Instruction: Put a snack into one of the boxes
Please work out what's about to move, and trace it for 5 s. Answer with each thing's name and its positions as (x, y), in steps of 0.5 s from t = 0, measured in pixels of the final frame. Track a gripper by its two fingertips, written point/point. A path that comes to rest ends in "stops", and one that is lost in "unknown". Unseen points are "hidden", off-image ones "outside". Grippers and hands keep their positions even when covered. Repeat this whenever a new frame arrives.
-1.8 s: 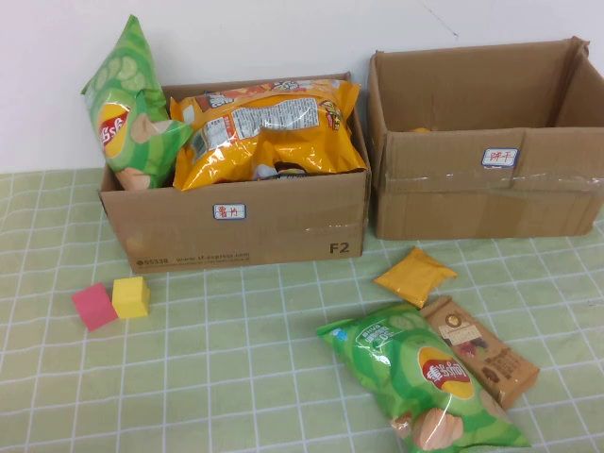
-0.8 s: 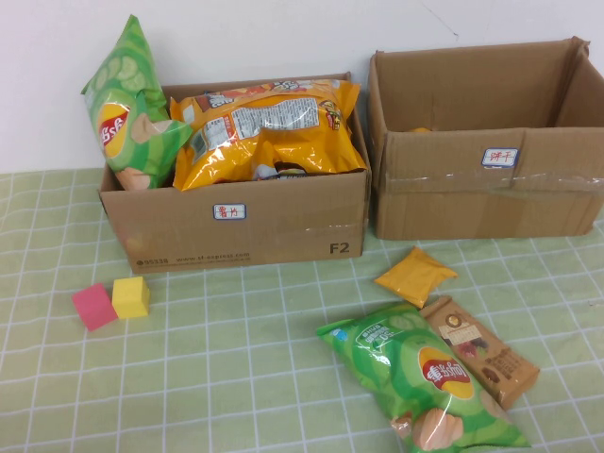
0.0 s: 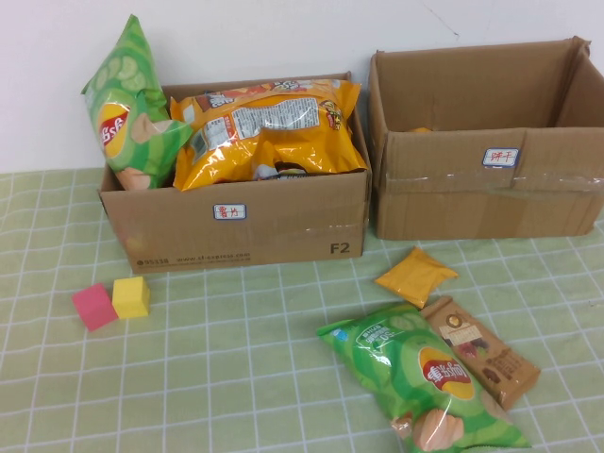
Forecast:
green Lay's chip bag: (420, 379) (420, 379) (420, 379) (420, 379) (420, 377) (404, 287) (439, 102) (372, 11) (258, 35) (217, 59) (219, 59)
robot's right gripper: outside outside outside (441, 346)/(473, 317) (401, 395)/(435, 353) (402, 357)/(415, 339) (449, 2)/outside outside (242, 31)/(264, 24) (210, 49)/(260, 41) outside

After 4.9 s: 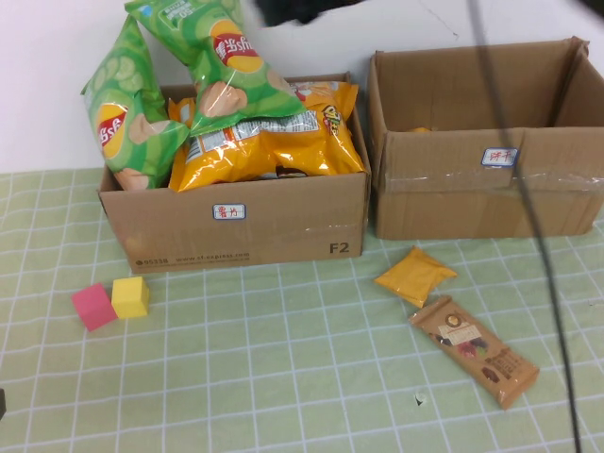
brown snack bar packet: (475, 352) (475, 352) (475, 352) (475, 352) (475, 352) (475, 353) (476, 315) (476, 214) (476, 114) (475, 66) (472, 52)
robot's left gripper: outside (16, 407)/(16, 407) (25, 415)/(25, 415) (27, 414)/(27, 414) (30, 392)/(30, 392) (82, 309)/(82, 309) (214, 311)/(214, 311) (281, 343)/(281, 343) (288, 319)/(288, 319) (286, 310)/(286, 310) (280, 295)/(280, 295)
robot's right gripper: outside (550, 64)/(579, 52) (528, 272)/(537, 268) (491, 352)/(524, 335) (457, 353)/(497, 329) (456, 364)/(491, 342) (478, 370)/(513, 350) (509, 136)/(556, 113) (451, 48)/(495, 41) (447, 79)/(487, 87) (455, 53)/(491, 70)

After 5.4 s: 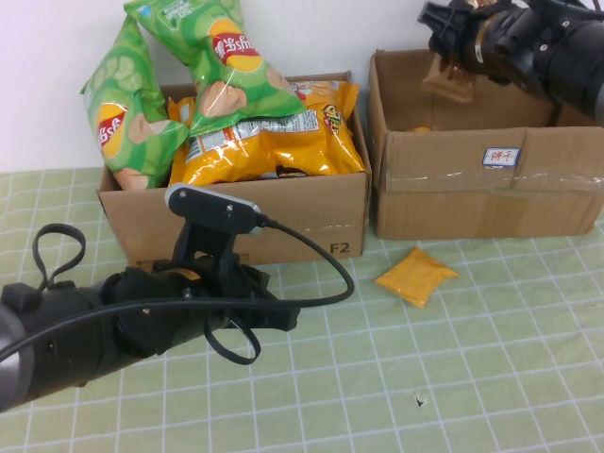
robot's left gripper: (274, 278)/(274, 278) (276, 282)/(276, 282) (278, 282)/(278, 282) (209, 269)/(209, 269) (122, 314)/(122, 314) outside (61, 405)/(61, 405) (82, 424)/(82, 424) (111, 451)/(111, 451) (47, 436)/(47, 436) outside
robot's right gripper: (447, 33)/(482, 51) (436, 77)/(486, 98) (453, 100)/(513, 91) (413, 248)/(467, 231) (395, 255)/(446, 249) (470, 319)/(502, 306) outside outside outside stops

